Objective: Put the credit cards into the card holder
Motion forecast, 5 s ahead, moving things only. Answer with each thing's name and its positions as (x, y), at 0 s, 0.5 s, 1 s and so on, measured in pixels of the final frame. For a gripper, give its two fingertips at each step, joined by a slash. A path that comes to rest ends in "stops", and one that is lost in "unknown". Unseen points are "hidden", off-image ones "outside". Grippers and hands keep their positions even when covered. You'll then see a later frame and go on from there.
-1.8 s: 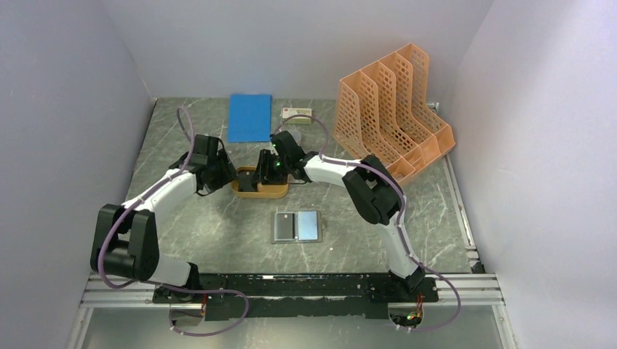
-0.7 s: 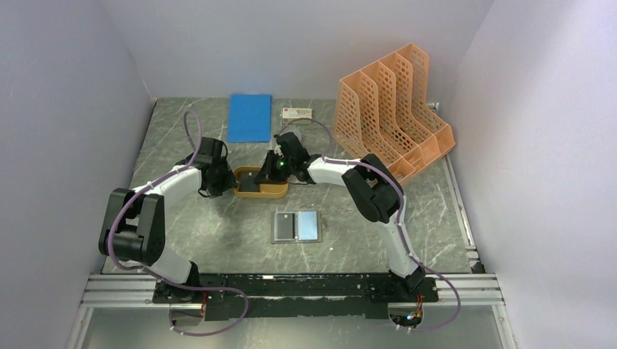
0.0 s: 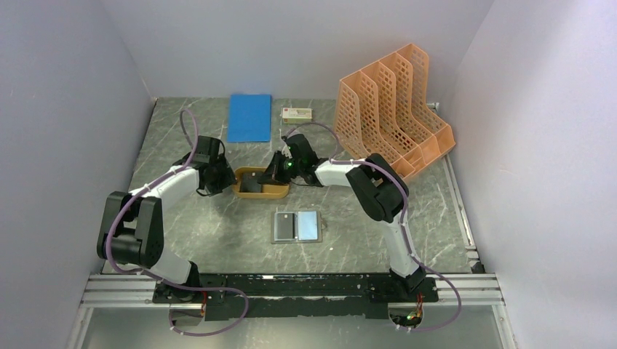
black credit card: (253, 182) (255, 181) (258, 181) (264, 175) (276, 171) (312, 201) (330, 223) (335, 229) (336, 228) (334, 231) (328, 236)
robot's left gripper: (222, 191)/(236, 184) (223, 190)/(236, 183) (221, 189)/(234, 181) (212, 183)/(226, 174) (202, 179)/(219, 170) (254, 213)/(277, 214) (291, 223)/(313, 227) (297, 221)/(318, 226) (297, 223)/(314, 227) (298, 222)/(305, 224) (298, 222)/(298, 222)
robot's right gripper: (259, 181)/(260, 181) (260, 181)/(260, 181) (263, 181)/(263, 181) (265, 173)/(266, 173) (280, 168)/(280, 168) (323, 196)/(324, 196) (338, 225)/(338, 225) (341, 226)/(341, 226) (343, 225)/(343, 225) (341, 227)/(341, 227) (334, 235)/(334, 235)

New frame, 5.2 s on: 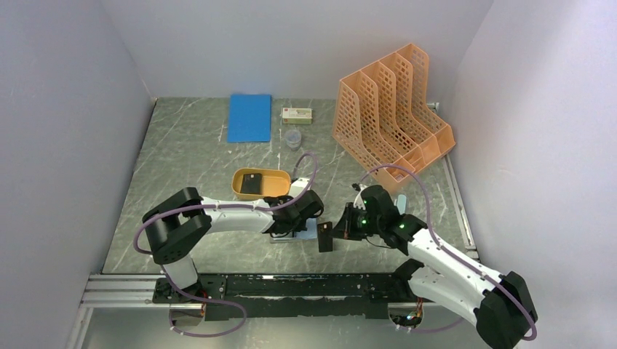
black credit card: (325, 237) (321, 237) (316, 238) (313, 237) (309, 234) (304, 230) (300, 227) (298, 228) stops
robot's left gripper: (298, 222)/(298, 222) (298, 222)/(298, 222) (298, 222)/(298, 222) (291, 221)/(300, 223) (280, 214)/(293, 215) (269, 216)/(279, 217) (259, 215)/(268, 215) (244, 227)/(252, 226) (247, 227)/(255, 226) (249, 226)/(256, 225) (253, 223)/(260, 222)
robot's right gripper: (331, 234)/(331, 234) (326, 234)/(326, 234) (322, 235)/(322, 235) (319, 234)/(319, 234) (306, 232)/(306, 232) (292, 230)/(292, 230) (306, 224)/(306, 224) (303, 227)/(303, 227) stops

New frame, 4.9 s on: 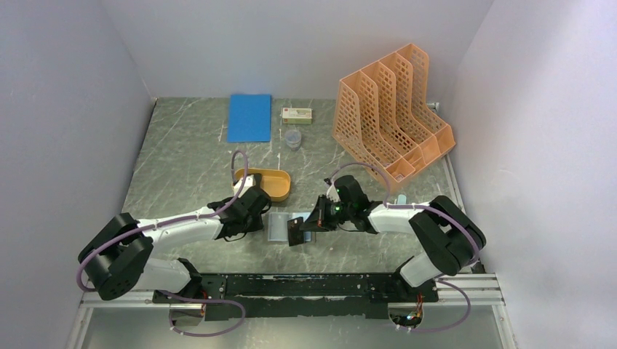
robot's left gripper: (252, 224)/(259, 223) (255, 222)/(262, 221) (256, 222)/(263, 221) (257, 221)/(264, 220) (259, 220)/(265, 219) (259, 220)/(265, 219) (261, 220)/(266, 219) stops

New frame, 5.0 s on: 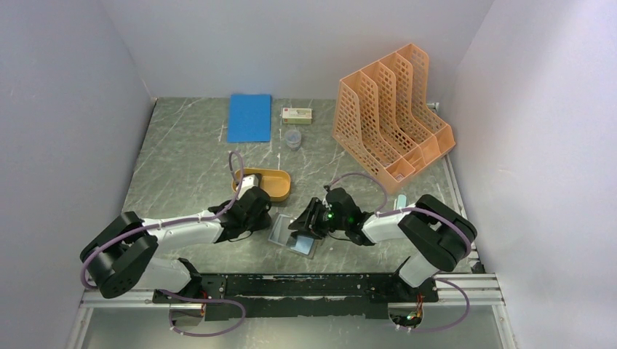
robot's left gripper: (265, 222)/(270, 221) (268, 225)/(273, 223) (263, 228)/(269, 226) (257, 231)/(264, 229) (250, 231)/(257, 229) (252, 228)/(259, 227) (257, 226)/(263, 224) (259, 225)/(265, 224) (263, 225)/(267, 224) (261, 226)/(266, 224) (239, 197)/(254, 192)
robot's right gripper: (289, 227)/(296, 231) (283, 229)/(290, 234) (276, 226)/(290, 232) (285, 219)/(299, 221) (298, 260)/(302, 260) (301, 249)/(304, 248) (293, 228)/(293, 228) (296, 231)/(296, 231) (292, 231)/(292, 231) (290, 234)/(290, 234) (281, 192)/(295, 191)

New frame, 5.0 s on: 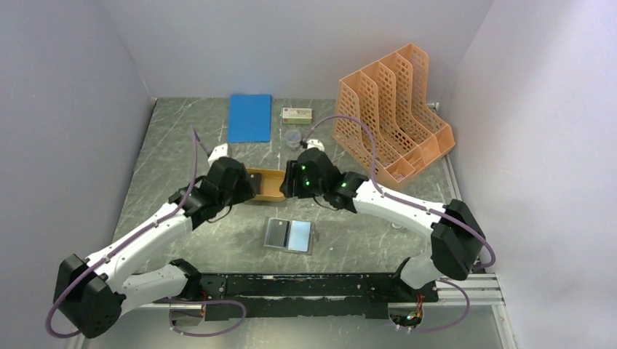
robot's left gripper: (238, 193)/(253, 188) (228, 182)/(240, 177) (225, 183)/(236, 178) stops
robot's right gripper: (281, 188)/(296, 187) (260, 181)/(273, 182) (254, 181)/(263, 183) (258, 183)/(261, 183) (260, 183)/(262, 184) (259, 185)/(263, 187) (260, 185)/(260, 185) (260, 183)/(260, 183) (262, 180)/(262, 181) (263, 185)/(263, 185) (262, 184)/(266, 186)

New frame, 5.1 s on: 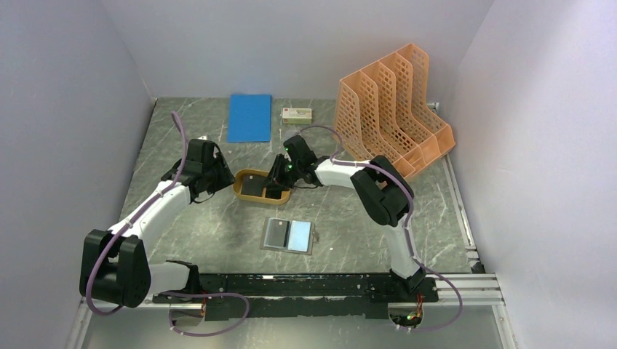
robot's left gripper: (224, 185)/(235, 180) (224, 186)/(235, 181) (229, 189)/(239, 185) (229, 192)/(238, 188) (232, 194)/(237, 191) (232, 194)/(237, 192) (232, 194)/(237, 192) (230, 187)/(238, 184) (240, 180)/(250, 176) (245, 183)/(255, 179) (251, 183)/(254, 181)
robot's right gripper: (263, 185)/(267, 188) (258, 181)/(267, 184) (253, 185)/(262, 187) (251, 185)/(260, 186) (250, 184)/(255, 184) (256, 185)/(260, 185) stops

